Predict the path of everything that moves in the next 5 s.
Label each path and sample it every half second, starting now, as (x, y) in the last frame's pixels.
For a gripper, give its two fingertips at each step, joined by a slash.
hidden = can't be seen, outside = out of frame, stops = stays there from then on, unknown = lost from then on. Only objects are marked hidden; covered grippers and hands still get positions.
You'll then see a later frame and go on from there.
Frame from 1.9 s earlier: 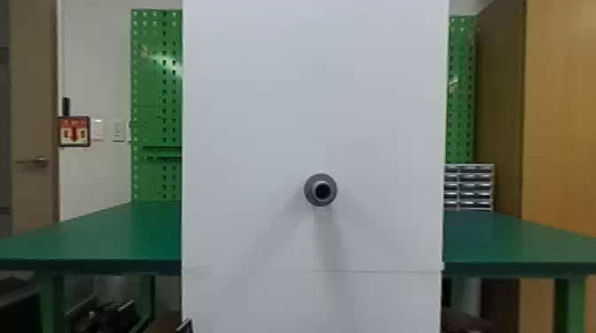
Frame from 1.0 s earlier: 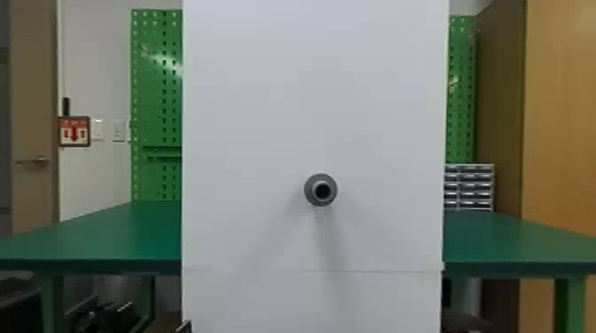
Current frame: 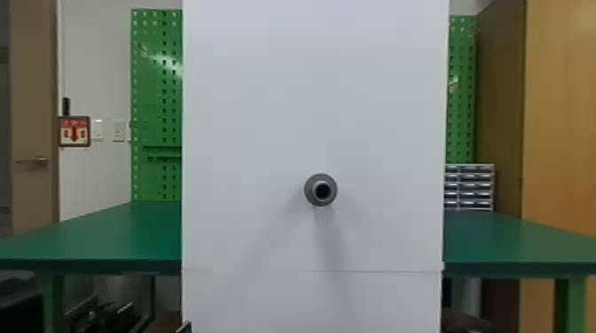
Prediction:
gray five-spoke wheel: hidden (333, 331) (320, 331) (322, 315) (324, 283) (328, 249) (327, 228) (329, 213) (325, 204) (315, 199) (319, 195)
right gripper: outside outside outside (382, 329)/(399, 314) (382, 305)/(399, 290) (383, 270)/(402, 258) (381, 248)/(400, 238) (384, 235)/(402, 226) (383, 226)/(398, 218) (375, 219)/(387, 211) (377, 214)/(388, 207)

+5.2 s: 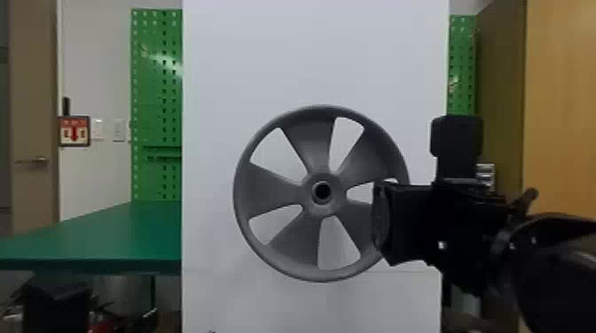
right gripper: (378, 213)/(389, 206) (380, 214)/(392, 206) (378, 216)/(389, 208) (379, 215)/(389, 208) (377, 215)/(388, 208) (374, 212)/(384, 206) (373, 210)/(383, 204) (369, 209)/(379, 204) (368, 210)/(378, 204) stops

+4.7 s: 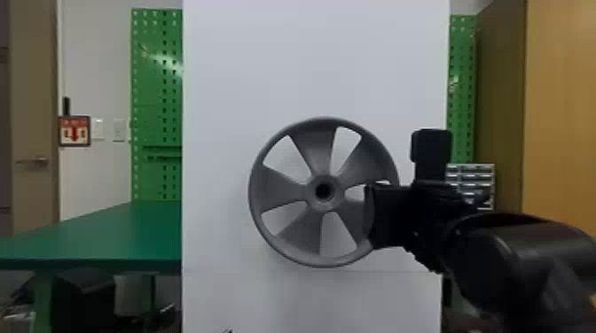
right gripper: (369, 211)/(377, 206) (365, 214)/(374, 208) (364, 213)/(373, 208) (365, 214)/(374, 209) (365, 217)/(373, 211) (364, 220)/(372, 213) (362, 224)/(370, 216) (362, 251)/(367, 235) (358, 302)/(360, 286) (355, 331)/(358, 327) outside

